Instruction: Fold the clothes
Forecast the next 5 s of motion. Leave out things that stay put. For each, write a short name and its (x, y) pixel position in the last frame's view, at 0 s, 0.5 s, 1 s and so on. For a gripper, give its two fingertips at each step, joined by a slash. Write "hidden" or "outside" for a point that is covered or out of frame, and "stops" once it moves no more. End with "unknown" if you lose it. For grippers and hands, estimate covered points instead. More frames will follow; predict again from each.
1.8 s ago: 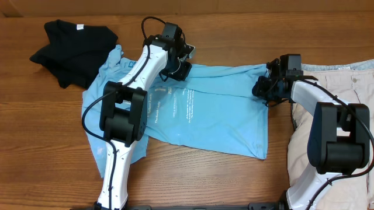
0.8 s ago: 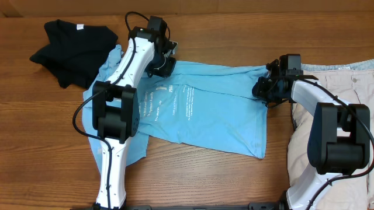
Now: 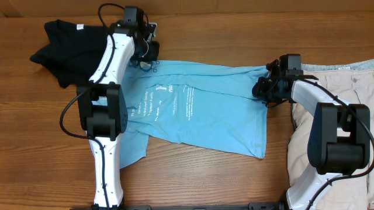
robot's left gripper: (153, 58)/(153, 58) (143, 59)/(154, 60) (141, 75)/(149, 76) (143, 75)/(148, 76) (146, 67)/(146, 67) (136, 75)/(141, 75) (141, 62)/(141, 62) (152, 66)/(153, 66) (182, 79)/(182, 79) (180, 62)/(180, 62) (181, 60)/(182, 60)

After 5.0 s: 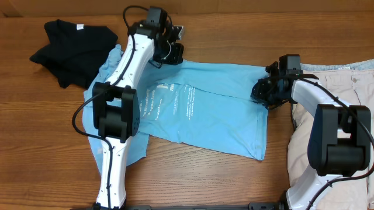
light blue T-shirt: (171, 106) (174, 114) (188, 117) (189, 117) (189, 117) (190, 117) (190, 116) (189, 114) (189, 113) stops
robot's left gripper: (181, 60)/(182, 60) (153, 72)/(158, 72) (130, 62)/(131, 62) (114, 73)/(115, 73) (116, 64)/(117, 64) (135, 55)/(135, 55) (124, 58)/(124, 58) (113, 41)/(116, 41) (102, 31)/(106, 30) (72, 42)/(82, 41) (53, 61)/(69, 56)
robot's right gripper: (252, 97)/(255, 98) (265, 112)/(265, 112) (280, 114)/(281, 114) (282, 114)/(282, 114) (282, 114)/(283, 114) (282, 114)/(283, 115) (282, 113)/(283, 114) (287, 90)/(289, 91) (274, 93)/(274, 93) (268, 75)/(270, 76) (285, 81)/(289, 84)

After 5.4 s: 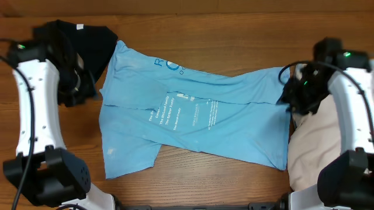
robot's left gripper: (85, 103)/(97, 97) (99, 133)/(109, 127) (107, 147)/(120, 139) (96, 151)/(112, 143) (98, 153)/(113, 145) (107, 153)/(111, 151) (103, 153)/(108, 150) (101, 141)/(101, 140) (96, 120)/(96, 120) stops
robot's right gripper: (277, 104)/(286, 110) (275, 151)/(284, 160) (277, 156)/(285, 165) (277, 154)/(284, 163) (277, 153)/(285, 163) (277, 153)/(285, 163) (277, 153)/(285, 163) (276, 155)/(284, 165) (273, 155)/(278, 162) (264, 166)/(264, 166) (276, 154)/(276, 154)

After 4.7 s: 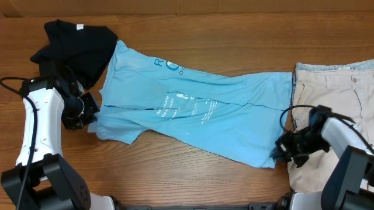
light blue T-shirt: (195, 107) (195, 106) (195, 107) (195, 107) (195, 107) (195, 107) (193, 102) (190, 94) stops
robot's left gripper: (95, 120)/(95, 120) (94, 121)/(95, 120) (94, 121)/(94, 121) (94, 121)/(94, 120) (94, 121)/(94, 120) (94, 120)/(94, 120) (87, 106)/(87, 106) (98, 89)/(98, 89) (101, 87)/(101, 87) (105, 82)/(105, 82) (109, 83)/(109, 83)
robot's right gripper: (271, 157)/(271, 157) (280, 154)/(281, 155) (273, 153)/(280, 164) (268, 164)/(273, 172) (266, 166)/(270, 174) (265, 170)/(265, 171) (277, 153)/(277, 153) (291, 124)/(291, 124) (294, 108)/(295, 108) (290, 104)/(291, 105) (291, 105)/(292, 105)

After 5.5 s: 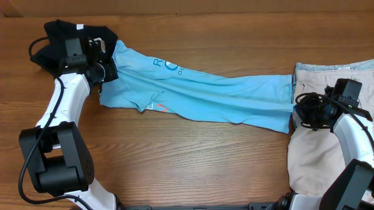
robot's left gripper: (111, 71)/(111, 71) (103, 82)/(122, 77) (127, 90)/(135, 90) (131, 99)/(139, 98) stops
robot's right gripper: (295, 107)/(296, 108) (290, 105)/(299, 118) (277, 114)/(287, 124) (273, 108)/(279, 113) (280, 93)/(285, 98) (279, 109)/(288, 117) (281, 111)/(286, 115) (291, 92)/(291, 92) (296, 84)/(297, 85) (286, 101)/(295, 111) (281, 117)/(290, 126)

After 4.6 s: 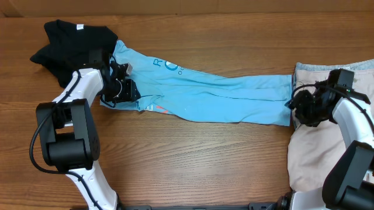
light blue T-shirt: (188, 92) (188, 92) (188, 93) (187, 94) (183, 96) (179, 96) (168, 101) (164, 101) (167, 103) (170, 100) (172, 97)
robot's left gripper: (131, 99)/(140, 97) (131, 99)/(140, 97) (129, 99)/(138, 97) (121, 98)/(131, 95) (122, 94)/(126, 94) (116, 101)/(117, 101) (101, 105)/(104, 103) (102, 76)/(107, 73) (91, 54)/(99, 52) stops
robot's right gripper: (286, 105)/(295, 114) (281, 121)/(286, 125) (295, 123)/(295, 123) (294, 122)/(299, 128) (280, 114)/(291, 124) (280, 111)/(296, 124) (264, 110)/(280, 120) (252, 104)/(266, 112) (257, 115)/(257, 115) (282, 93)/(282, 93) (218, 94)/(220, 94)

